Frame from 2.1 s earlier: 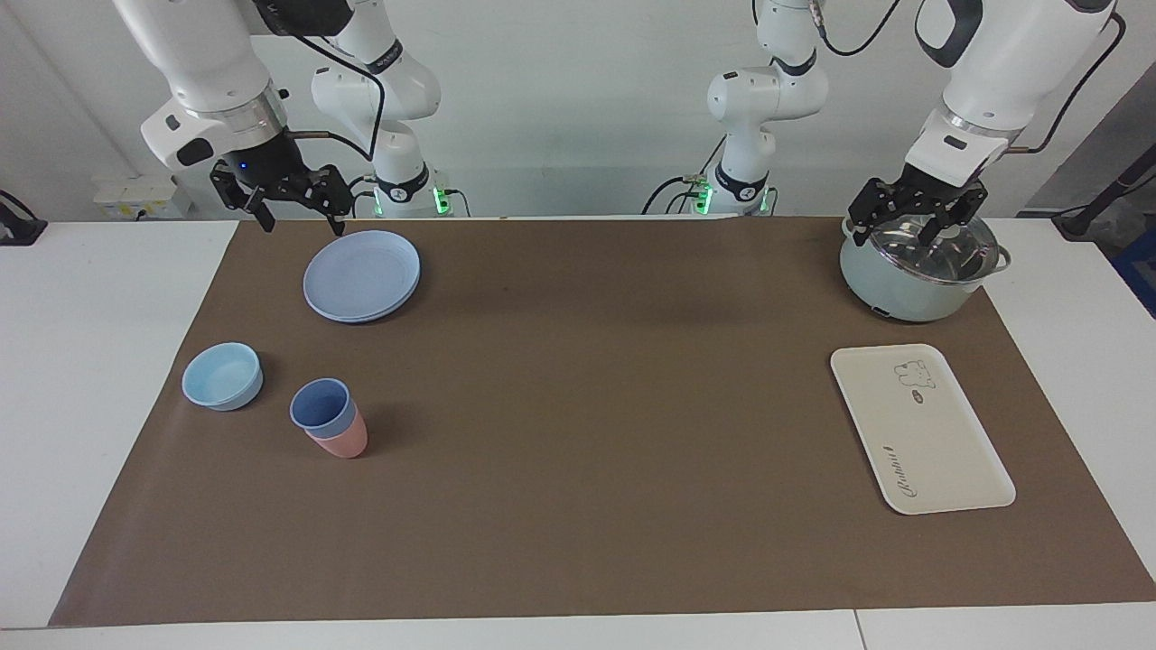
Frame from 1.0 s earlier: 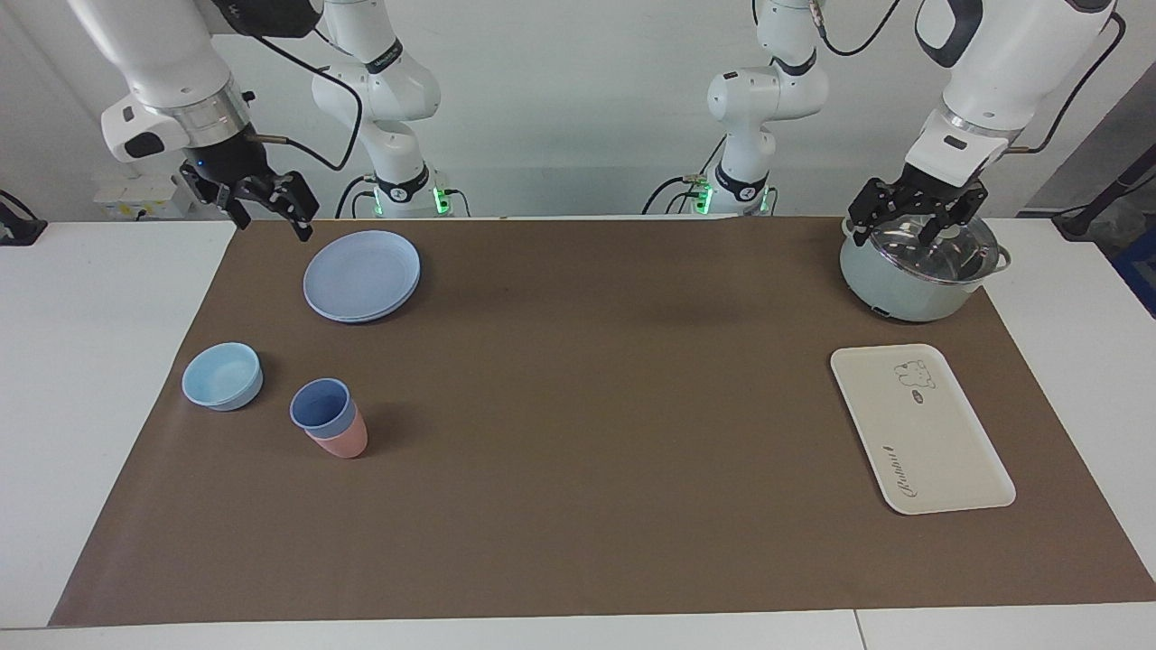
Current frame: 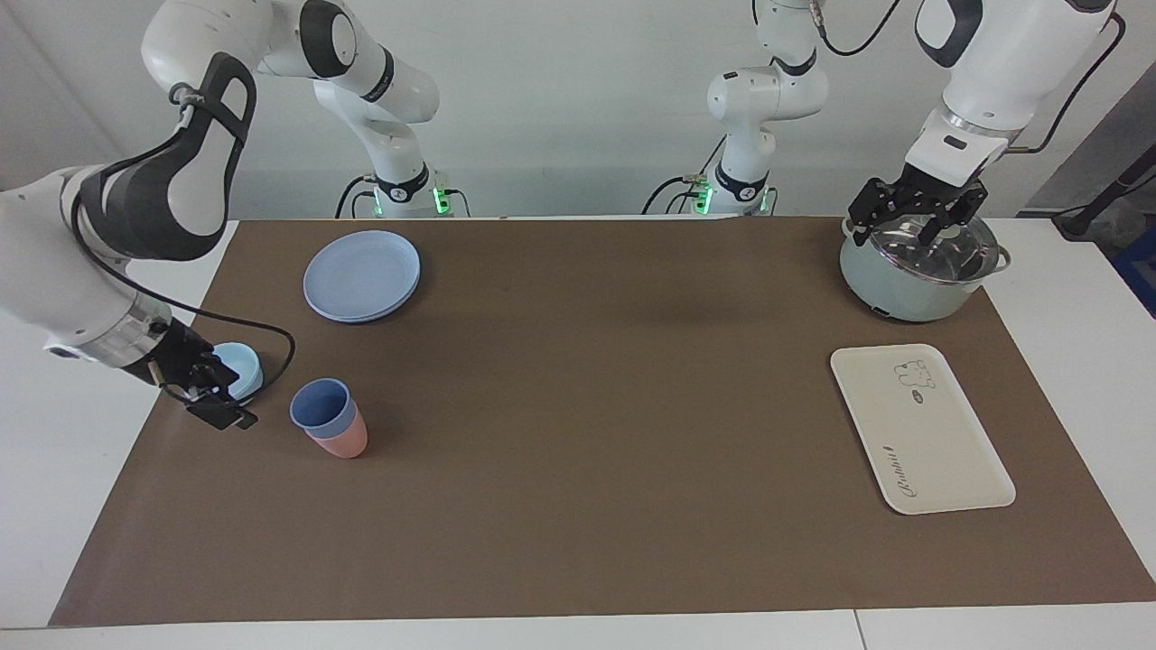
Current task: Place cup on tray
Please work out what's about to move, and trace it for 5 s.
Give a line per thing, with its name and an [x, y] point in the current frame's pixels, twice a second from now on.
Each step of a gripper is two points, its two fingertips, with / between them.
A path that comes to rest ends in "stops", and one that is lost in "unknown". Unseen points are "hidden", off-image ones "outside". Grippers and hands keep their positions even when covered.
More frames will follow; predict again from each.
blue cup: [327, 413] [327, 413] [327, 413] [327, 413] [331, 412] [344, 412] [402, 387] [513, 336] [584, 308] [626, 294] [634, 292]
pink cup: [336, 426] [336, 426] [336, 426] [336, 426] [340, 425] [351, 425] [410, 402] [517, 355] [583, 328] [622, 316] [629, 314]
robot's left gripper: [862, 241]/[923, 240] [862, 241]/[923, 240] [862, 241]/[923, 240] [862, 241]/[923, 240] [862, 241]/[923, 240] [862, 241]/[923, 240] [862, 241]/[923, 240] [862, 241]/[923, 240] [862, 241]/[923, 240] [811, 245]/[869, 243] [693, 255]/[748, 255]
robot's right gripper: [234, 383]/[251, 422] [265, 420]/[266, 465] [310, 425]/[310, 470] [322, 413]/[318, 458] [335, 407]/[331, 452] [353, 412]/[347, 451] [417, 388]/[419, 425] [520, 341]/[524, 379] [575, 312]/[581, 349] [623, 297]/[628, 332] [620, 299]/[625, 335]

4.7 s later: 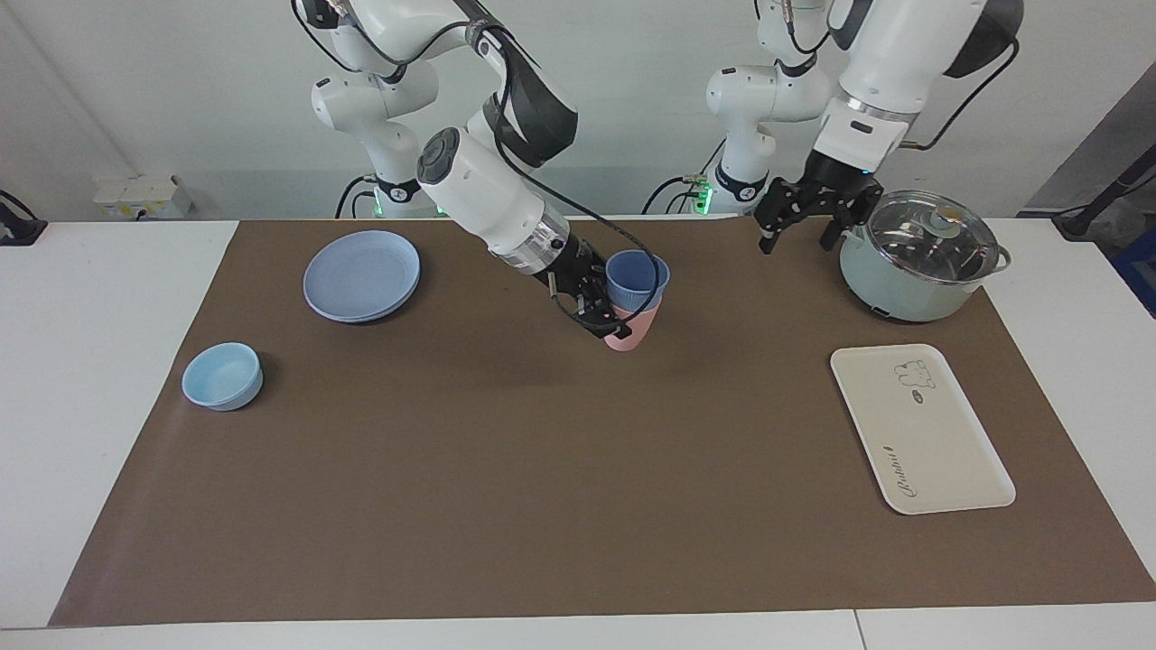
blue cup: [634, 292] [634, 292] [634, 292] [632, 294] [663, 269] [743, 236] [871, 312] [949, 391] [912, 395] stops
pink cup: [629, 314] [629, 314] [629, 314] [625, 316] [618, 322] [596, 334] [492, 381] [394, 423] [354, 435] stops
robot's left gripper: [767, 249]/[823, 246] [671, 268]/[724, 270] [646, 271]/[695, 275] [653, 286]/[672, 286] [666, 265]/[669, 265] [772, 216]/[774, 216] [964, 285]/[966, 285] [974, 385]/[976, 384] [936, 384]/[946, 381] [927, 341]/[980, 341] [847, 298]/[905, 304]
robot's right gripper: [620, 298]/[625, 334] [619, 299]/[625, 335] [619, 299]/[624, 335] [616, 301]/[622, 337] [613, 304]/[618, 339] [593, 318]/[595, 354] [493, 372]/[485, 412] [395, 409]/[375, 450] [365, 421]/[346, 461] [366, 418]/[347, 460] [296, 400]/[287, 443]

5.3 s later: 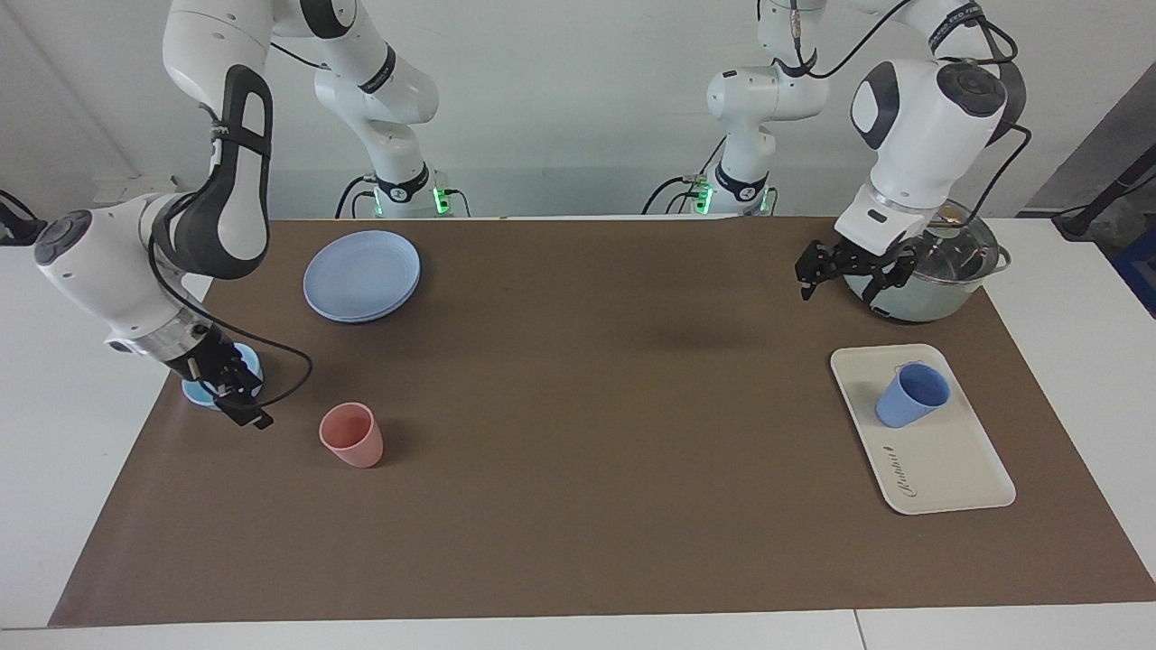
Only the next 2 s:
robot's left gripper: [808, 296]/[865, 298] [844, 237]/[905, 237] [853, 236]/[914, 236] [854, 238]/[915, 237] [865, 246]/[927, 245]
robot's right gripper: [256, 388]/[268, 424] [250, 337]/[301, 347] [258, 270]/[325, 269] [257, 237]/[328, 235] [268, 228]/[336, 231]

